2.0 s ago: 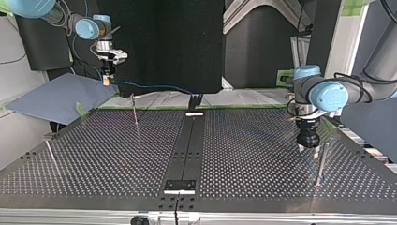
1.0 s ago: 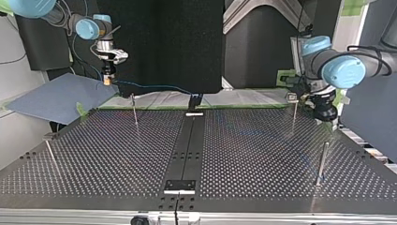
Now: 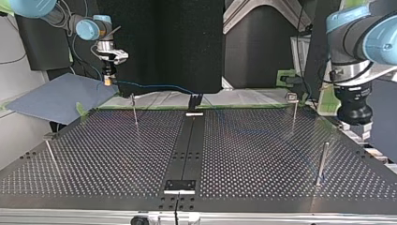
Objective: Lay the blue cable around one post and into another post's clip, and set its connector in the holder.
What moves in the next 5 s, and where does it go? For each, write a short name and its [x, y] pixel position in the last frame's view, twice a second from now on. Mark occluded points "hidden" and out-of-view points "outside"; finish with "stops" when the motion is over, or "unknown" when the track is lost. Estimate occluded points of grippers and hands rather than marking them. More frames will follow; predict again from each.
robot's left gripper: [355, 132] [359, 139] [343, 127] [335, 116] [341, 121] [340, 121] [328, 119] [301, 109] [267, 96] [244, 80] [231, 81]

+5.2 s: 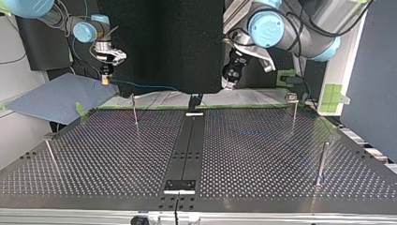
robot's left gripper: [225, 86] [207, 98] [190, 98] [173, 93] [159, 82] [163, 75] [168, 74] [175, 75] [184, 69] [185, 64] [179, 71]

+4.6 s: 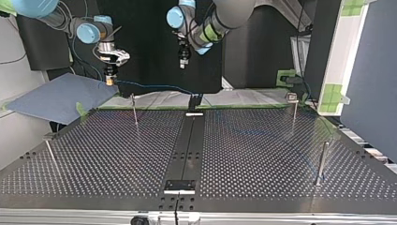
robot's left gripper: [184, 65] [178, 73] [177, 78] [176, 85] [179, 90] [178, 91] [173, 89] [172, 89] [169, 89] [167, 88] [163, 85]

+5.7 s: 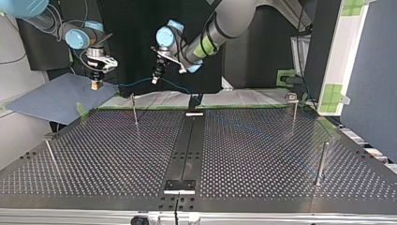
blue cable: [228, 122] [226, 123] [223, 124] [223, 125] [223, 126] [223, 129] stops
robot's left gripper: [154, 82] [147, 87] [144, 89] [145, 88] [146, 94] [150, 100] [150, 101] [152, 106] [153, 105] stops
robot's right gripper: [97, 86] [91, 89] [86, 91] [86, 91] [87, 92] [87, 92] [87, 92] [85, 93] [86, 93] [90, 94] [92, 94]

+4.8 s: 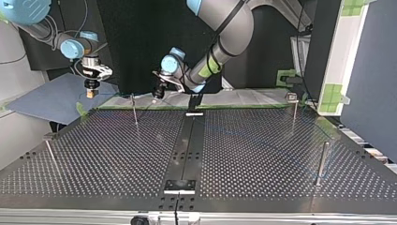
robot's left gripper: [153, 102] [155, 105] [157, 106] [154, 107] [154, 109] [156, 108] [152, 113] [157, 106] [160, 103] [159, 93] [150, 93]
robot's right gripper: [93, 94] [91, 95] [89, 99] [86, 101] [84, 102] [84, 102] [84, 101] stops

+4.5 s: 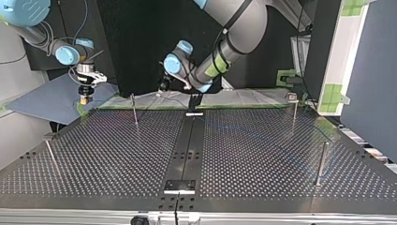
blue cable: [220, 128] [220, 136] [220, 136] [220, 135] stops
robot's left gripper: [159, 93] [150, 93] [145, 87] [144, 86] [148, 85] [149, 85] [149, 86] [150, 86] [163, 101] [173, 112] [177, 115]

